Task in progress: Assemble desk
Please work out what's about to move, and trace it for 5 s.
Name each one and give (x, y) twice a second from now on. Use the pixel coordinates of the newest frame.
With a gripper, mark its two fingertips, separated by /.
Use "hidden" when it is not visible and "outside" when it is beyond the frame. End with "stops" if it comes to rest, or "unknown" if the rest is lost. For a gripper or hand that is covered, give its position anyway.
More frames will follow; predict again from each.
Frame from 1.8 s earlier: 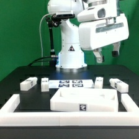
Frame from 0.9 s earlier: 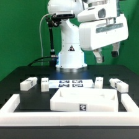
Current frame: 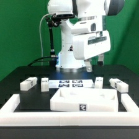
white square tabletop: (85, 100) (85, 100) (85, 100) (85, 100) (85, 100) (85, 100) (83, 100) (86, 100) (92, 102) (91, 103) (93, 105)
robot gripper: (90, 71)/(100, 66) (89, 78)/(96, 73) (89, 84)/(94, 79) (88, 89)/(93, 83) (87, 95)/(92, 88) (89, 94)/(92, 91) (89, 94)/(91, 91) (90, 94)/(91, 92) (91, 96)/(90, 93) (90, 97)/(90, 94) (93, 98)/(92, 96)

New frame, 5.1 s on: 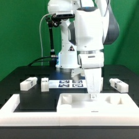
robot gripper: (93, 99)/(93, 96) (93, 101)/(92, 94) (93, 103)/(92, 93) (95, 98)/(94, 89) (102, 88)/(109, 80) (113, 82)/(128, 76) (121, 80)/(138, 78) (118, 81)/(138, 78) (119, 84)/(138, 80) (118, 85)/(138, 82) (116, 87)/(136, 84)

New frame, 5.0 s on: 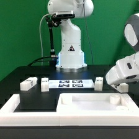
white table leg: (119, 85) (119, 85) (119, 85) (119, 84) (118, 77) (118, 70) (119, 64) (117, 63) (111, 61) (117, 70) (122, 78)
robot gripper: (116, 87)/(136, 84) (115, 89)/(134, 86) (116, 89)/(131, 87) (118, 87)/(128, 86) (117, 79)/(128, 78) (117, 69)/(128, 67) (116, 61)/(128, 58) (112, 55)/(126, 53) (105, 49)/(120, 48) (110, 58)/(125, 56) (116, 67)/(131, 64)

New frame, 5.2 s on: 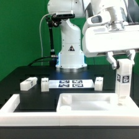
white table leg: (124, 81) (125, 84) (125, 87) (126, 87) (125, 86) (124, 87) (124, 90) stops
robot gripper: (117, 69)/(132, 66) (118, 72)/(133, 70) (118, 76)/(134, 73) (119, 76)/(134, 73) (119, 75)/(134, 73) (118, 76)/(133, 74) (117, 79)/(132, 77) (115, 79)/(133, 77) (111, 79)/(136, 76) (110, 78)/(136, 75) (113, 76)/(137, 72)

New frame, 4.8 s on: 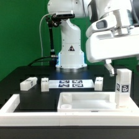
robot gripper: (114, 76)/(138, 72) (110, 77)/(135, 73) (109, 77)/(134, 73) (110, 78)/(135, 74) (115, 78)/(129, 76) (116, 77)/(125, 79) (115, 76)/(127, 80) (113, 76)/(134, 77) (110, 82)/(138, 80) (114, 84)/(132, 82) (115, 83)/(128, 84)

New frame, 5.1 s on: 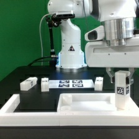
robot gripper: (114, 83)/(128, 84) (113, 82)/(129, 84) (112, 82)/(131, 85) (109, 84)/(134, 84) (113, 83)/(133, 82) (117, 83)/(128, 84) (122, 82)/(124, 86) (117, 83)/(129, 85) (112, 83)/(134, 84) (111, 83)/(136, 84) (115, 83)/(132, 85)

